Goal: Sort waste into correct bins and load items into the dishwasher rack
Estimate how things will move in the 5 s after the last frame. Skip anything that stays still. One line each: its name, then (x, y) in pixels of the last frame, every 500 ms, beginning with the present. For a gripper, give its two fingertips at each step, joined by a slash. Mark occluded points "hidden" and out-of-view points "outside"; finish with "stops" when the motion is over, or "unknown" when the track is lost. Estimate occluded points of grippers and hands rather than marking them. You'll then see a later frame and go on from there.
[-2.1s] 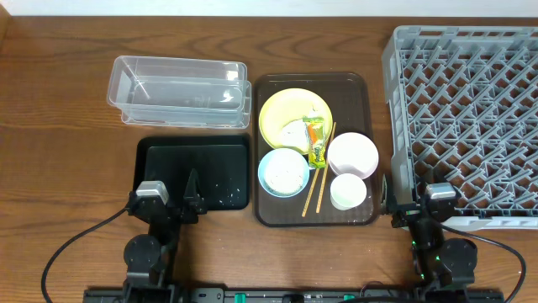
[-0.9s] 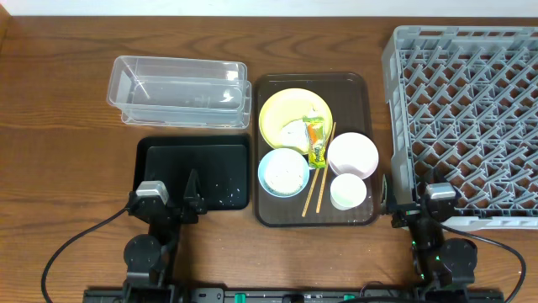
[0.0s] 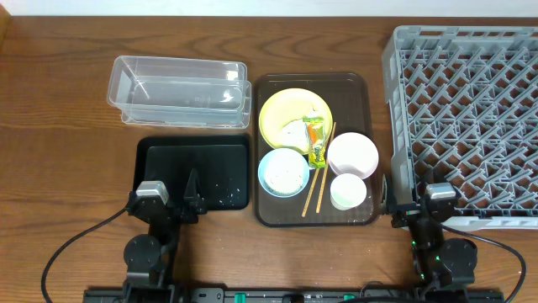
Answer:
yellow-green snack wrapper: (315, 141) (315, 141) (315, 141) (315, 141) (315, 141) (315, 141) (315, 141) (316, 142) (287, 109) (239, 79) (195, 96)
robot's left gripper: (156, 174)/(193, 171) (156, 174)/(193, 171) (157, 175)/(194, 172) (155, 177)/(194, 171) (162, 173)/(201, 165) (196, 125)/(232, 122) (279, 117)/(309, 124) (302, 142)/(320, 146) (302, 135)/(304, 135) (209, 75)/(211, 74) (207, 85)/(221, 76)
robot's right gripper: (385, 175)/(431, 169) (385, 175)/(431, 169) (385, 175)/(431, 169) (391, 171)/(438, 169) (391, 159)/(438, 159) stops

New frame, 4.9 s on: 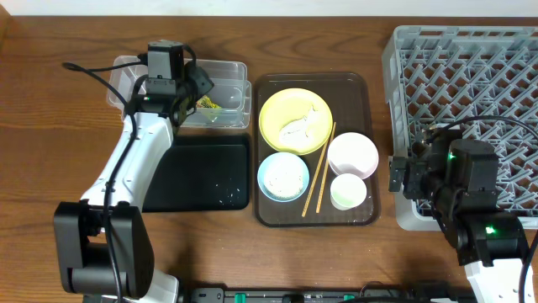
crumpled white napkin: (298, 128) (298, 128) (300, 125) (296, 98) (200, 63) (198, 92) stops
robot's left gripper: (193, 84)/(205, 73) (270, 108)/(288, 114) (286, 132)/(295, 137) (278, 105)/(279, 106) (190, 81)/(195, 77) (208, 96)/(221, 89) (286, 149)/(301, 151) (303, 177)/(316, 180) (304, 182)/(312, 184) stops

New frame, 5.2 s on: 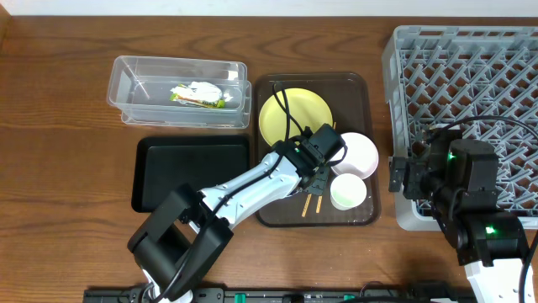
light blue bowl: (281, 174) (253, 163) (236, 163) (228, 169) (226, 166) (227, 164) (247, 144) (266, 123) (286, 114) (295, 123) (301, 126)
rice food scraps: hidden (240, 164) (230, 170) (215, 180) (212, 183) (214, 183) stops
robot's left gripper: (306, 180)/(307, 180) (295, 164)/(296, 164) (247, 157)/(248, 157) (230, 153)/(230, 152) (221, 145)/(221, 144) (218, 144)/(218, 142) (217, 141)/(217, 140) (270, 132)/(270, 132) (304, 120)/(307, 120) (298, 128)/(304, 129) (297, 143)/(317, 147)

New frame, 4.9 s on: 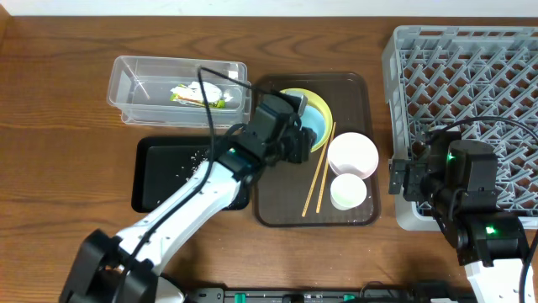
white cup: (348, 191) (348, 191) (332, 189) (308, 129) (325, 141) (330, 149) (331, 141) (403, 125) (466, 159) (480, 172) (468, 174)
robot's left gripper: (296, 133)/(316, 138) (321, 177)/(340, 183) (319, 187)/(320, 187) (296, 129)/(296, 129) (317, 147)/(317, 146) (321, 154)/(322, 153) (300, 153)/(310, 148) (221, 158)/(232, 156) (192, 154)/(210, 151) stops
robot's right gripper: (390, 162)/(436, 162) (390, 162)/(436, 162) (390, 162)/(436, 162) (361, 163)/(400, 155) (327, 164)/(334, 138) (329, 162)/(329, 140) (330, 149)/(338, 135) (400, 131)/(424, 130) (480, 156)/(509, 167) (470, 166)/(498, 179) (459, 149)/(490, 165)

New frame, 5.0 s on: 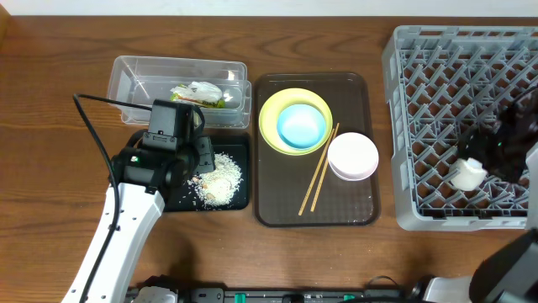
pale pink bowl: (353, 156) (353, 156) (353, 156) (357, 146) (378, 99) (423, 38) (439, 26) (432, 48) (422, 68) (416, 79) (416, 79)
robot's right gripper: (459, 149)/(490, 165) (387, 119)/(415, 115) (367, 146)/(383, 145) (373, 156)/(373, 156) (399, 104)/(399, 104) (477, 27)/(477, 27) (473, 41)/(473, 41) (454, 58)/(454, 58) (415, 82)/(432, 81) (328, 100)/(344, 98) (318, 133)/(325, 133)

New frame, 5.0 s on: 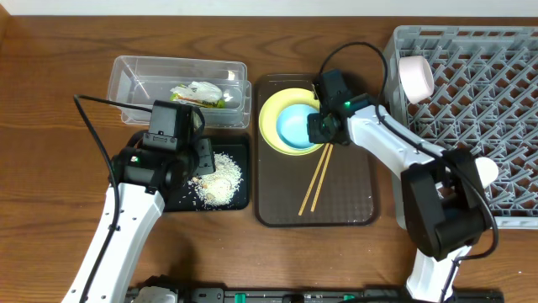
light blue bowl: (300, 126) (332, 100) (426, 32) hidden (500, 57) (487, 70) (458, 78) stops
yellow plate: (296, 121) (297, 123) (297, 123) (297, 123) (297, 123) (297, 123) (297, 123) (297, 123) (296, 123) (293, 121) (317, 104)
wooden chopstick: (316, 172) (316, 172) (316, 172) (316, 172) (316, 172) (316, 172) (316, 172) (316, 172) (318, 172) (325, 175) (327, 175)
robot's right gripper: (318, 133)/(325, 133) (357, 90)/(357, 90) (501, 21)/(501, 21) (536, 33)/(536, 33) (516, 53)/(516, 53) (489, 68)/(495, 67) (445, 78)/(461, 75) (358, 83)/(381, 79) (322, 124)/(337, 124) (328, 122)/(328, 122) (359, 96)/(359, 96)

